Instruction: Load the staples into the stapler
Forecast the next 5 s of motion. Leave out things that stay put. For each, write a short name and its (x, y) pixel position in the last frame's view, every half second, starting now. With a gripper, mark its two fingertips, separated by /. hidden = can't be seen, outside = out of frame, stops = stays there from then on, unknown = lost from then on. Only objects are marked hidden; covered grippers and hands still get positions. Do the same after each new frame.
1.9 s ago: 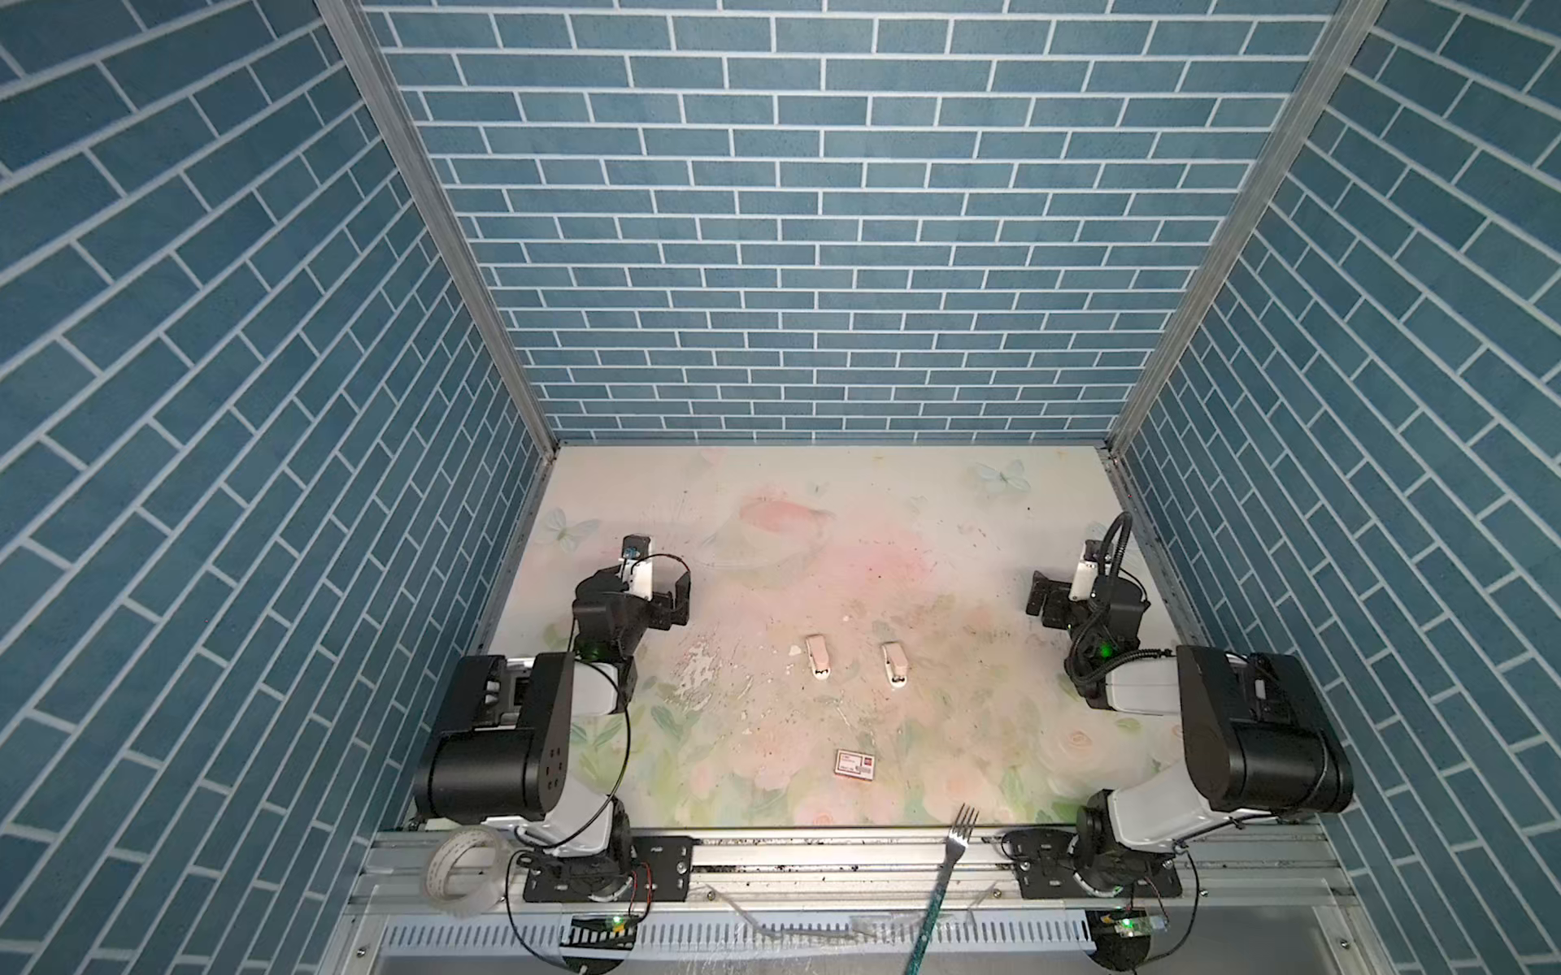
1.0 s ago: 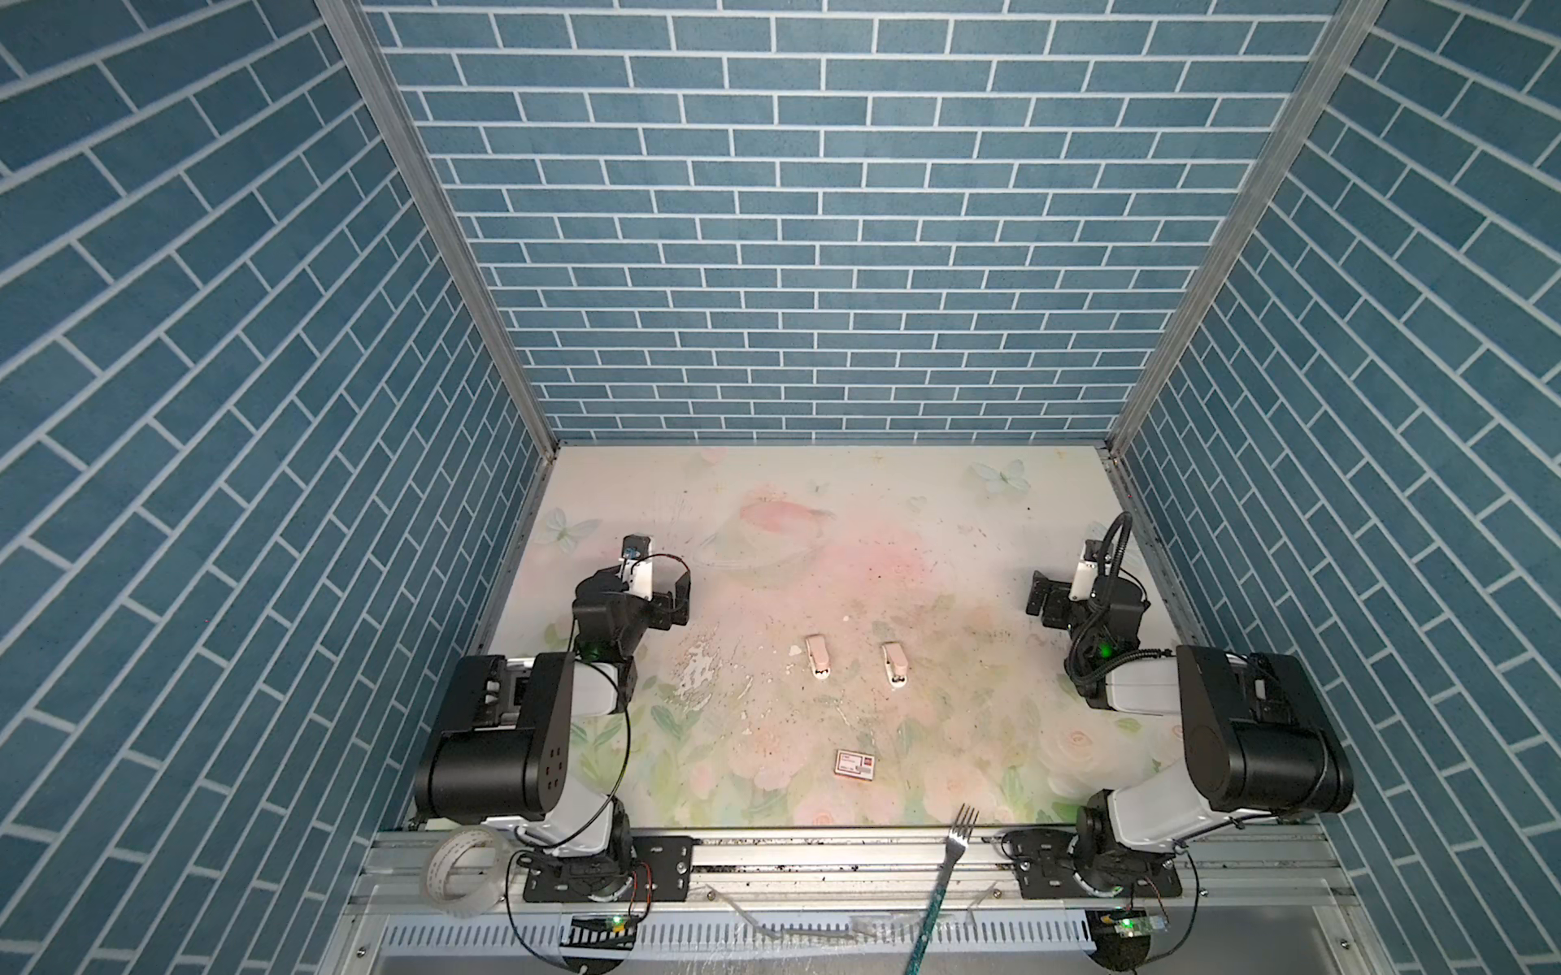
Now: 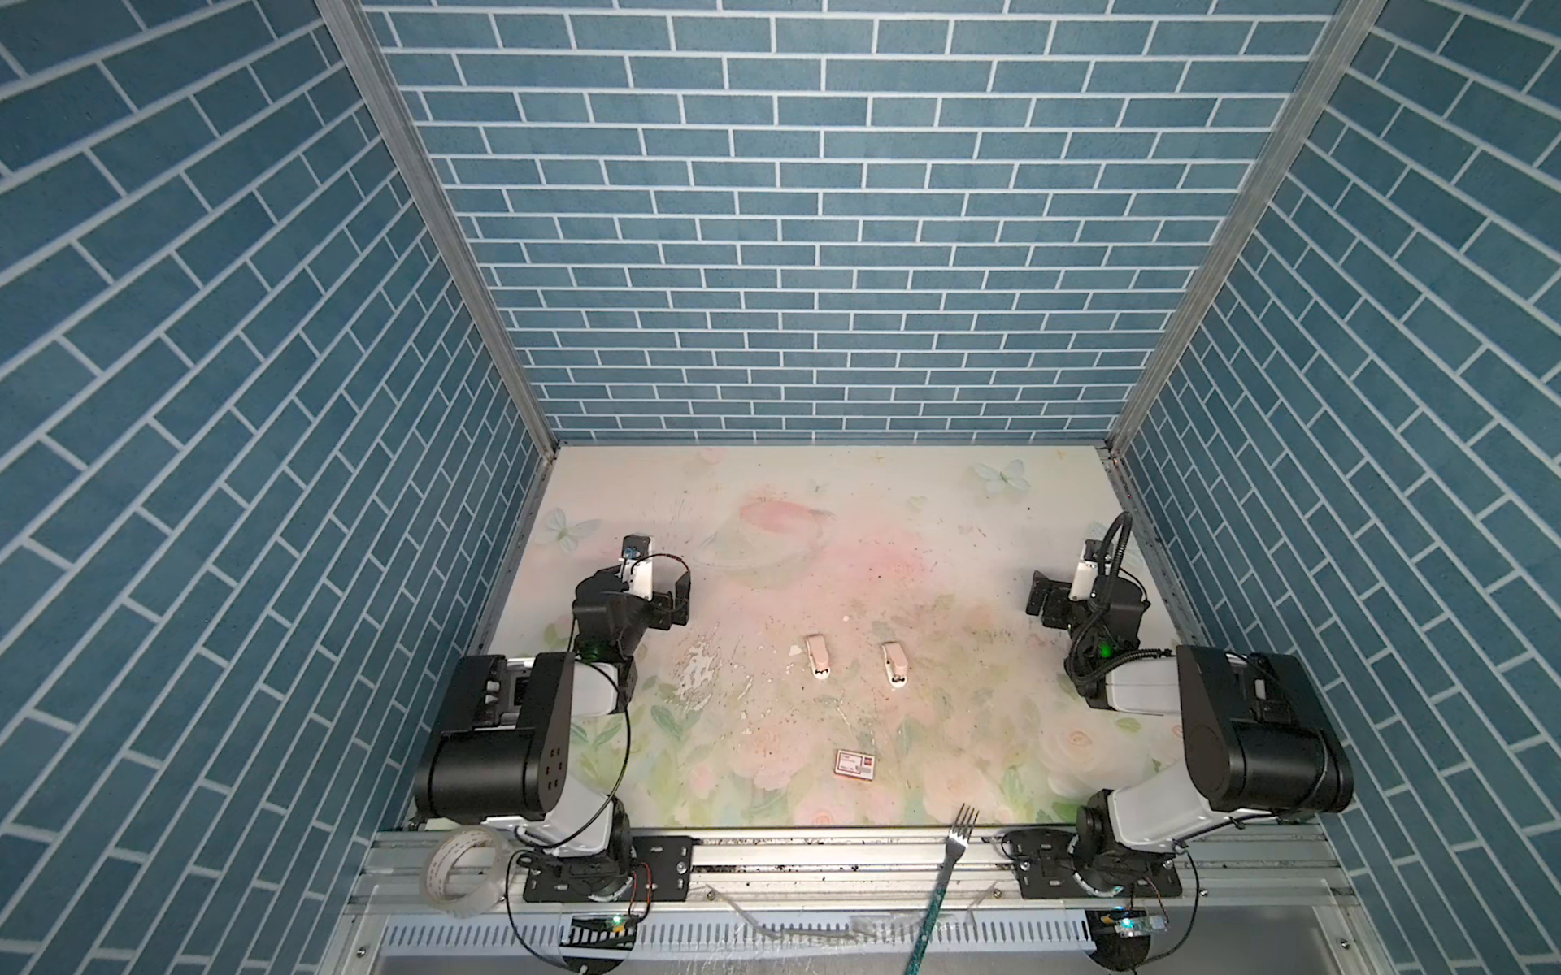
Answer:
robot's left gripper: (631, 565)/(687, 575) (631, 565)/(687, 575) (631, 564)/(688, 574) (620, 539)/(681, 554) (611, 559)/(674, 582) (668, 580)/(722, 621) (734, 625)/(765, 682) (810, 694)/(814, 759) (853, 719)/(849, 778) (857, 729)/(853, 781) (846, 740)/(842, 785)
robot's right gripper: (1037, 574)/(1095, 582) (1044, 560)/(1104, 568) (1051, 552)/(1110, 568) (1039, 540)/(1089, 565) (1028, 572)/(1070, 594) (996, 625)/(1030, 643) (953, 654)/(979, 671) (951, 681)/(970, 700) (960, 684)/(977, 702) (964, 694)/(980, 712) (965, 697)/(981, 714)

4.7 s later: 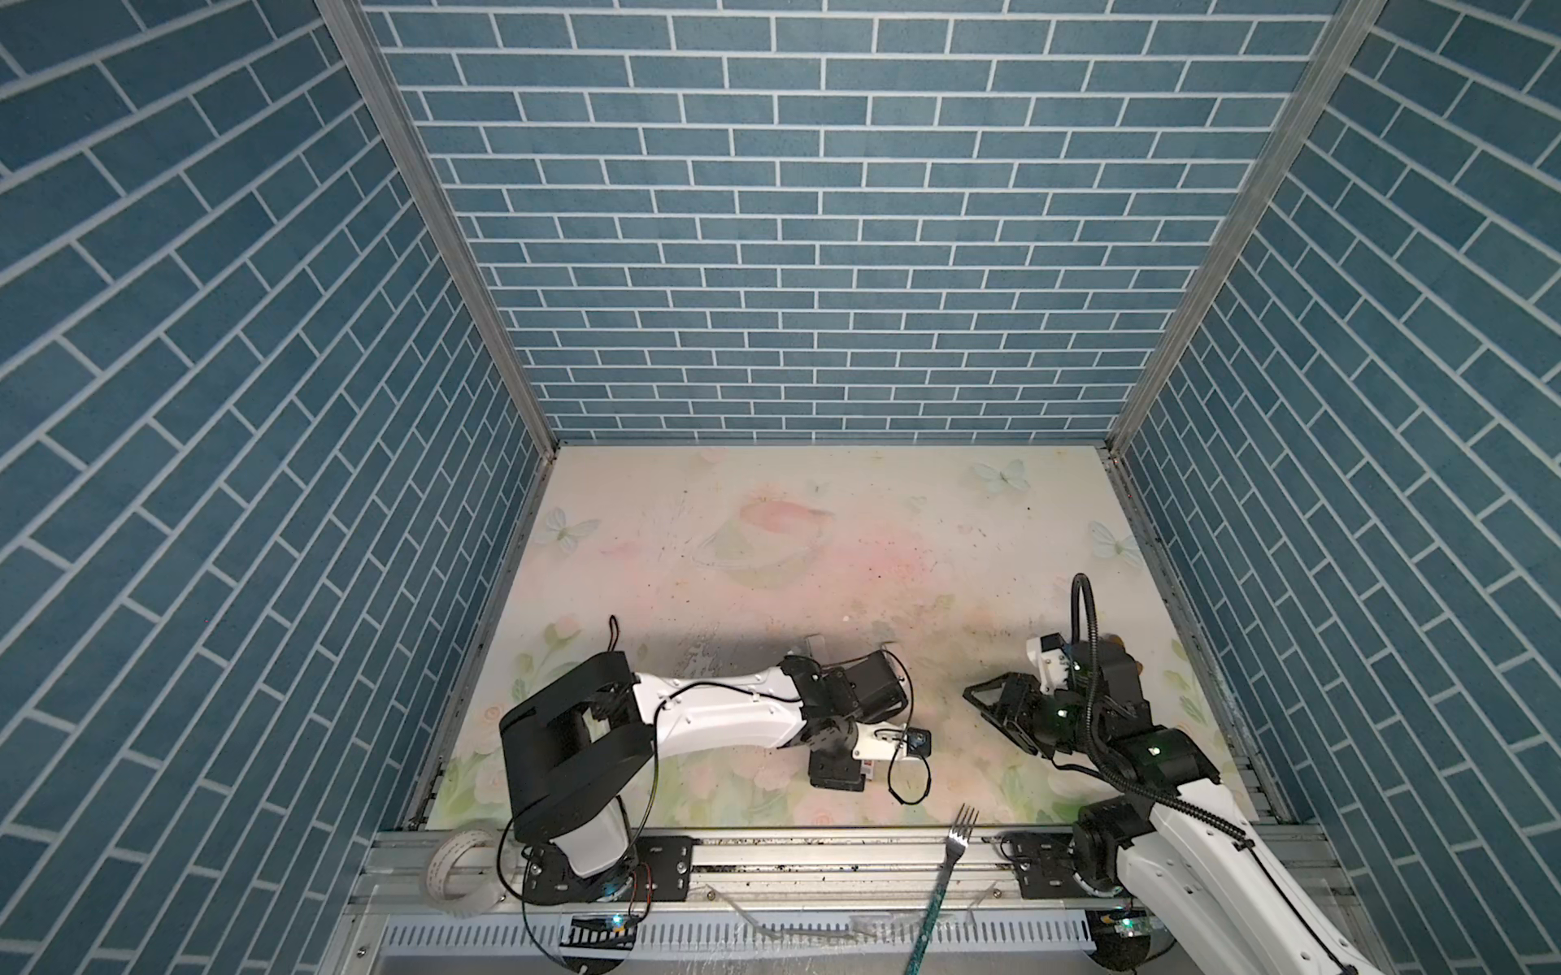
red and white staple box: (854, 763) (854, 763) (854, 763) (864, 754) (875, 745) (883, 739) stops
robot's left gripper: (856, 730)/(851, 781) (847, 742)/(844, 780) (851, 746)/(849, 771) (873, 730)/(873, 756) (864, 718)/(867, 755) (865, 730)/(868, 768) (868, 731)/(871, 757) (871, 731)/(873, 754) stops
robot's right gripper: (964, 694)/(981, 711) (965, 696)/(981, 714) (965, 697)/(980, 714) (956, 704)/(971, 722) (933, 705)/(944, 723) (929, 713)/(939, 732) (925, 722)/(935, 741) (909, 718)/(919, 735) (894, 719)/(904, 735) stops

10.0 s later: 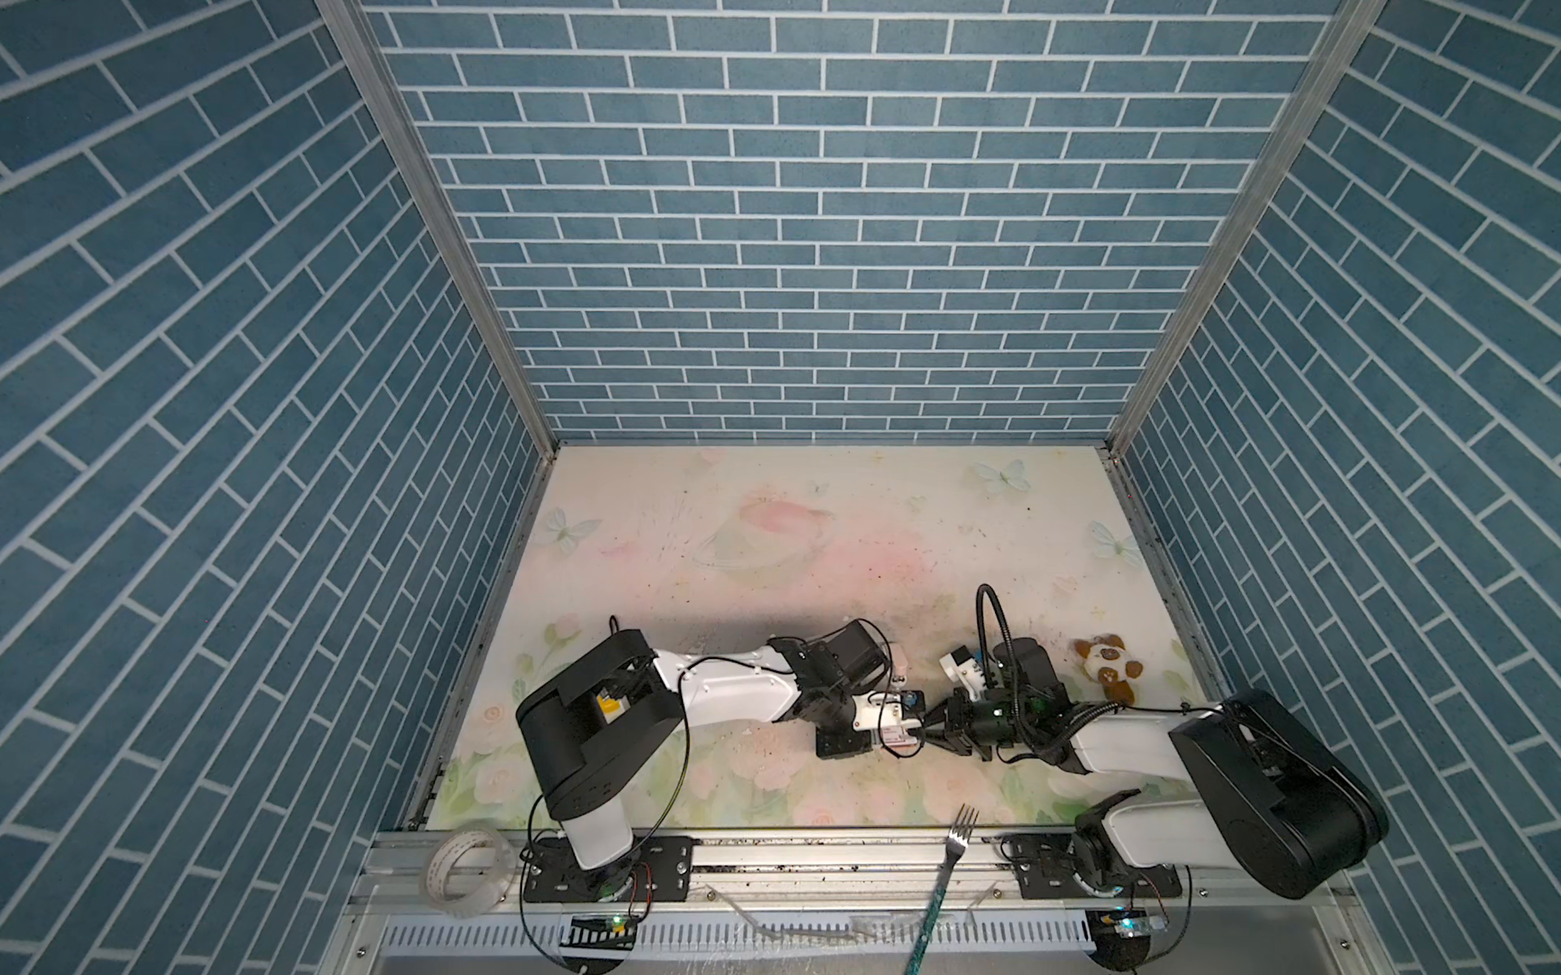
red and white staple box: (898, 734) (902, 734) (906, 734) (910, 734) (913, 734) (915, 734) (918, 734) (922, 736) stops
robot's right gripper: (910, 730)/(911, 731) (916, 731)/(917, 732) (916, 731)/(917, 732) (916, 731)/(917, 731) (916, 731)/(917, 731) (920, 732)/(920, 733) (928, 733)/(928, 733) (940, 736)/(941, 737) (954, 739)/(957, 741) stops

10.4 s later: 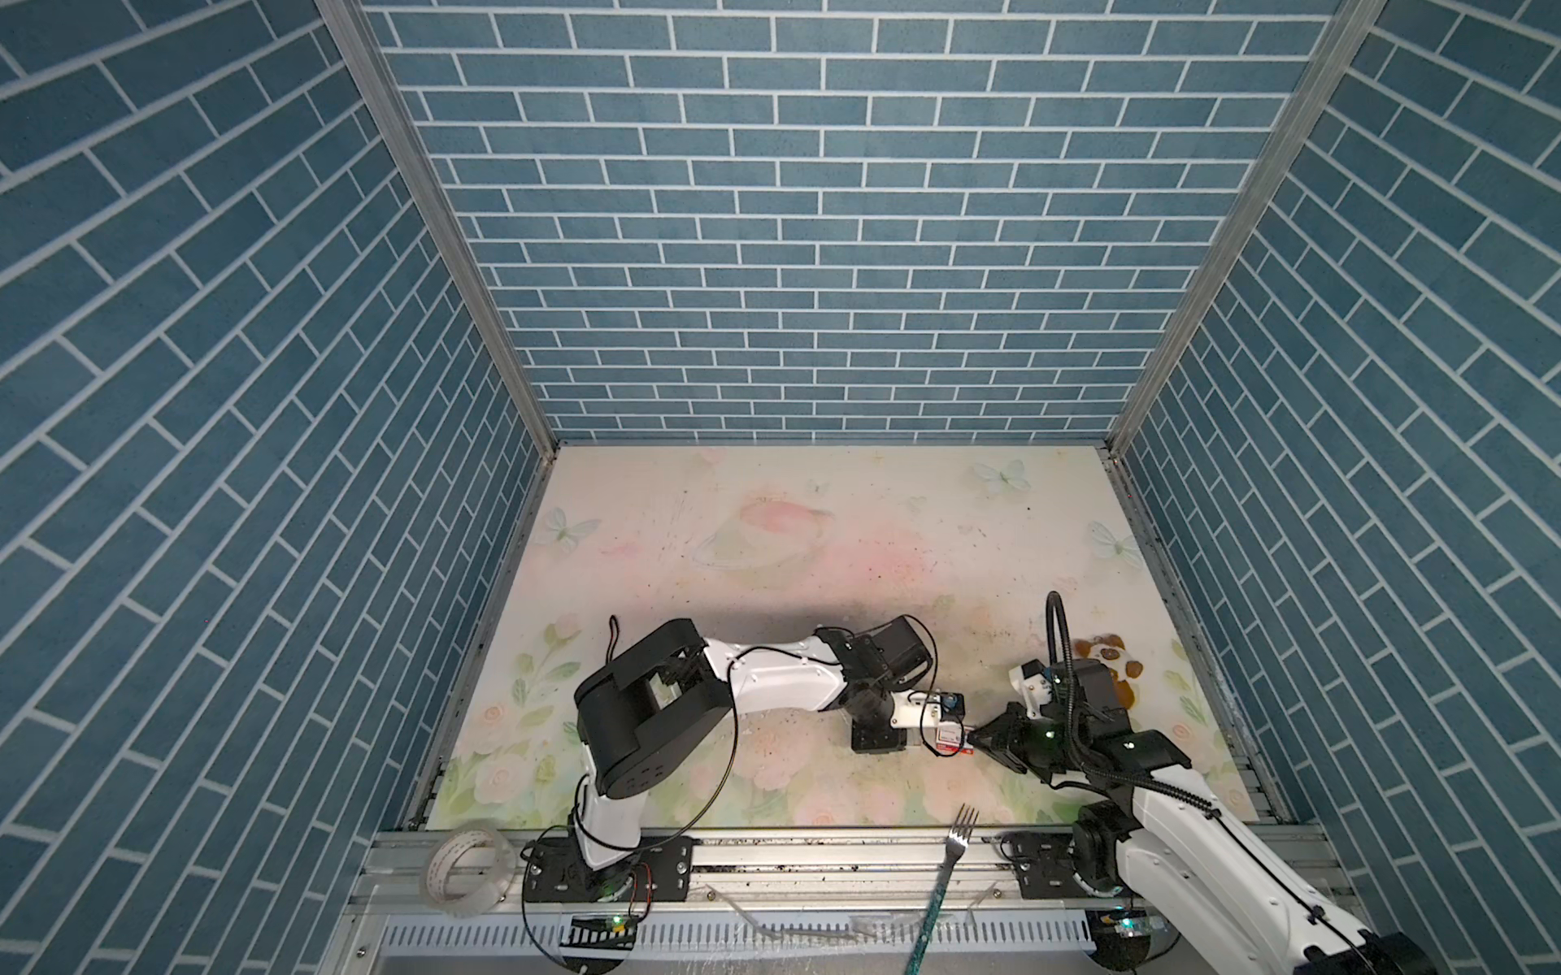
robot's left gripper: (898, 729)/(898, 750) (898, 726)/(898, 753) (897, 723)/(896, 759) (895, 718)/(894, 759) (886, 718)/(885, 760) (857, 626)/(855, 668) (837, 633)/(824, 669) (835, 645)/(816, 674) stops
robot's right gripper: (969, 739)/(969, 739) (972, 736)/(982, 744) (973, 727)/(988, 739) (973, 722)/(989, 735) (974, 721)/(991, 735) (974, 696)/(990, 708) (970, 686)/(985, 697) (968, 690)/(983, 702) (965, 687)/(980, 699) stops

